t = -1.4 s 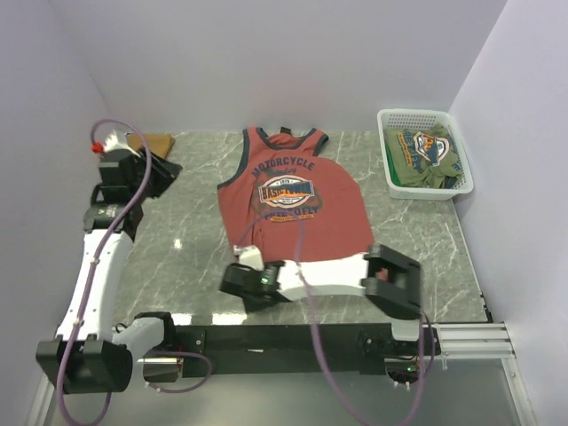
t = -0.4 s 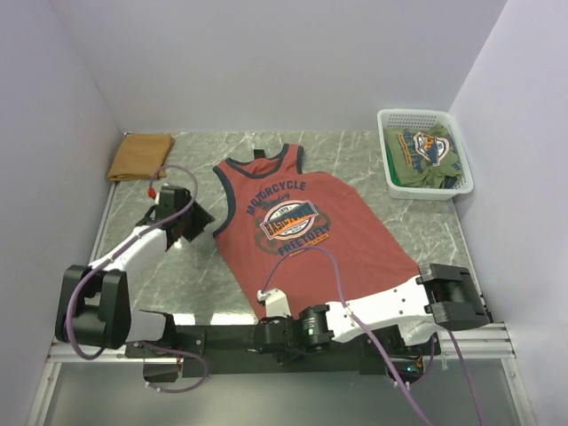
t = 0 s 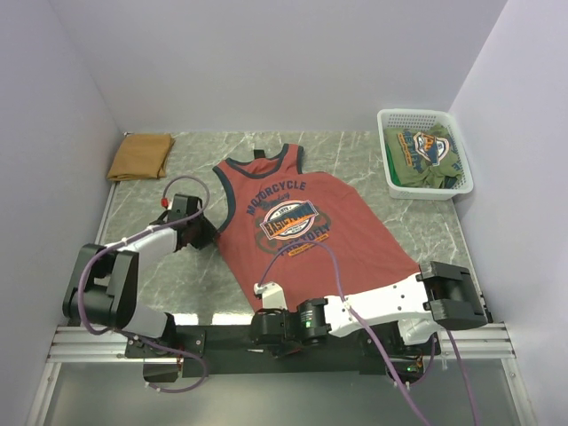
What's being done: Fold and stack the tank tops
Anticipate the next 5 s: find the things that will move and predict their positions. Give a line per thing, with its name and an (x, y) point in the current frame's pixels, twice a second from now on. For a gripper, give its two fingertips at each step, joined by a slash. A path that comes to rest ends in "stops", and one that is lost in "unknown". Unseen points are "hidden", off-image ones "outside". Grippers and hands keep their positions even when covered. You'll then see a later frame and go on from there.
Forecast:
red tank top: (304, 238) (290, 242) (275, 247) (271, 248) (274, 248) (276, 248) (276, 248) (276, 248) (276, 248) (260, 248) (259, 248)
robot's left gripper: (213, 239)/(219, 234) (197, 208)/(197, 208) (184, 201)/(184, 201) (226, 195)/(226, 195) (237, 197)/(237, 197) (231, 196)/(245, 189) (198, 185)/(206, 178) (205, 207)/(215, 200) (212, 198)/(212, 198) (204, 183)/(212, 178) (200, 171)/(215, 159)
robot's right gripper: (271, 346)/(271, 346) (241, 339)/(241, 339) (211, 342)/(211, 342) (257, 337)/(257, 337) (270, 337)/(270, 337) (277, 329)/(287, 326) (227, 327)/(237, 322) (227, 337)/(239, 329) (245, 335)/(245, 335) (196, 336)/(203, 331) (257, 222)/(272, 221)

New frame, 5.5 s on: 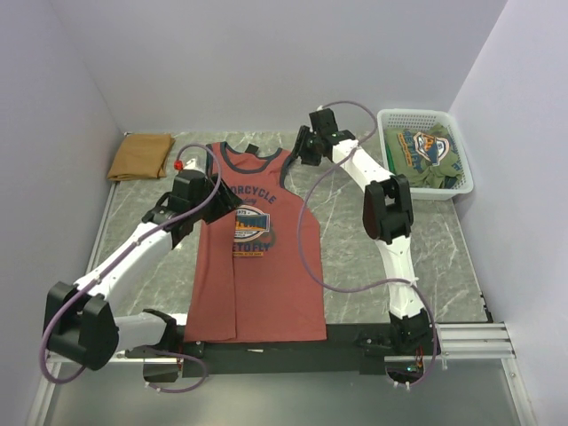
red tank top: (259, 248) (259, 248) (259, 247) (262, 242) (267, 234) (267, 233) (267, 233) (266, 232) (264, 228) stops
robot's left gripper: (227, 210)/(242, 202) (234, 218)/(248, 212) (239, 219)/(252, 213) (245, 226)/(258, 220) (264, 237)/(277, 233) (307, 286)/(321, 289) (318, 314)/(332, 321) (316, 310)/(316, 310) (272, 293)/(272, 293) (247, 290)/(247, 290) (246, 289)/(246, 289)
robot's right gripper: (289, 159)/(300, 163) (282, 164)/(290, 172) (286, 151)/(286, 151) (303, 144)/(303, 144) (316, 138)/(330, 142) (349, 175)/(361, 182) (352, 184)/(363, 191) (347, 188)/(357, 194) (324, 202)/(335, 207) (309, 202)/(321, 207) (308, 207)/(325, 221)

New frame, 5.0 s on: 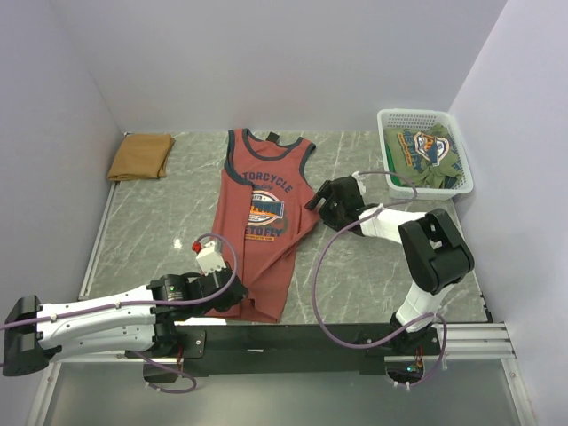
robot's left gripper: (246, 289)/(246, 289) (246, 289)/(246, 289) (246, 290)/(246, 290) (246, 291)/(246, 291) (249, 292)/(249, 292) (252, 295)/(252, 295) (254, 294)/(254, 294) (255, 294)/(255, 294) (262, 297)/(262, 297) (298, 318)/(298, 318) (290, 305)/(290, 305)
robot's right gripper: (307, 206)/(324, 220) (303, 202)/(309, 221) (311, 190)/(310, 210) (319, 179)/(317, 199) (318, 167)/(324, 186) (332, 183)/(338, 191) (328, 198)/(335, 205) (323, 199)/(329, 205) (329, 199)/(329, 199) (350, 198)/(350, 198) (344, 177)/(344, 177)

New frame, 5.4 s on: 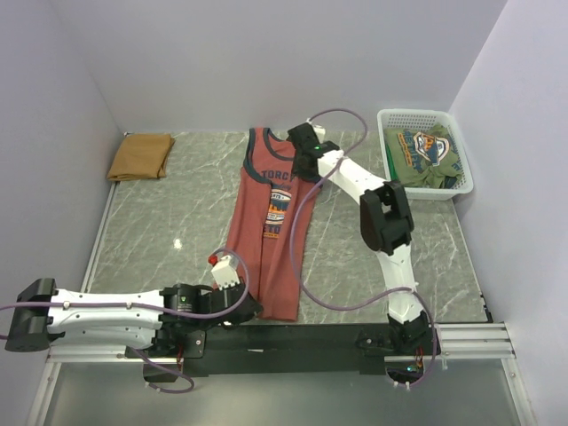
red tank top: (272, 225) (271, 225) (271, 225) (271, 225) (271, 225) (268, 225) (258, 223) (248, 220) (248, 220) (246, 223) (233, 242)
robot's left gripper: (261, 308)/(261, 308) (255, 312)/(255, 312) (248, 311)/(253, 309) (239, 273)/(248, 268) (233, 232)/(237, 229) (236, 230)/(239, 229) (219, 210)/(222, 209) (211, 182)/(224, 175) (254, 223)/(263, 221) (249, 234)/(255, 232) (232, 261)/(239, 259)
robot's right gripper: (301, 174)/(301, 174) (288, 176)/(288, 176) (279, 172)/(290, 172) (288, 186)/(306, 187) (280, 274)/(296, 271) (278, 305)/(287, 302) (224, 317)/(231, 313) (276, 215)/(293, 217) (329, 148)/(342, 154) (332, 154)/(345, 160) (333, 180)/(348, 185)

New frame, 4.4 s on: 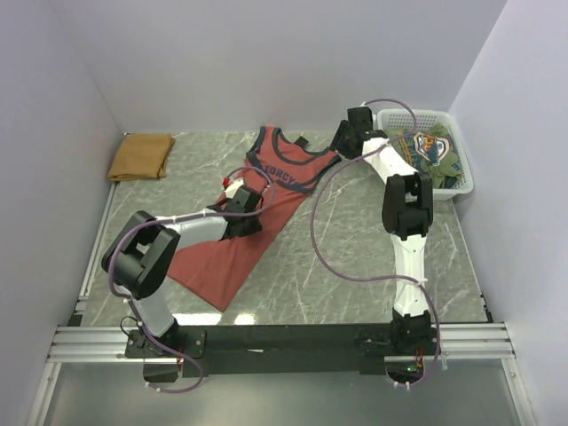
red tank top: (248, 220) (233, 241) (232, 243) (231, 244) (233, 245) (234, 245) stops
robot's left gripper: (251, 231)/(257, 228) (234, 258)/(240, 256) (232, 263)/(238, 261) (231, 265)/(238, 264) (233, 268)/(240, 266) (235, 269)/(243, 268) (235, 271)/(243, 269) (235, 272)/(243, 270) (235, 272)/(243, 271) (240, 275)/(247, 273) (241, 263)/(254, 260)
robot's right gripper: (332, 150)/(345, 156) (334, 179)/(349, 184) (328, 185)/(337, 188) (334, 187)/(338, 188) (341, 173)/(341, 173) (342, 183)/(351, 184) (337, 193)/(346, 195) (332, 188)/(340, 190) (338, 189)/(338, 189) (343, 186)/(343, 186) (330, 195)/(344, 197)

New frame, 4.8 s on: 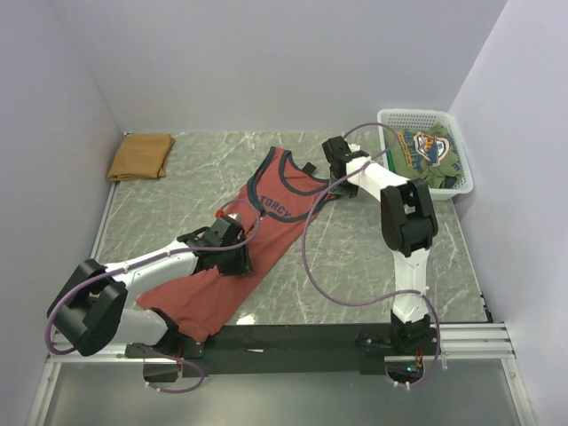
red tank top: (239, 245) (239, 245) (244, 240) (269, 221) (279, 214) (279, 214) (279, 214) (279, 214) (278, 214) (268, 223) (274, 220)
robot's left gripper: (241, 272)/(252, 270) (229, 236)/(241, 230) (245, 224)/(254, 219) (279, 199)/(288, 194) (257, 195)/(267, 186) (173, 238)/(179, 225) (177, 255)/(184, 243) (180, 247)/(185, 238) (182, 242)/(182, 242) (164, 238)/(164, 238) (186, 212)/(186, 212)
robot's right gripper: (338, 195)/(349, 196) (293, 200)/(305, 201) (299, 188)/(309, 191) (326, 169)/(339, 175) (320, 156)/(337, 161) (244, 264)/(259, 256) (218, 297)/(232, 286) (221, 300)/(232, 290) (223, 299)/(227, 295) (195, 300)/(195, 300) (223, 278)/(223, 278)

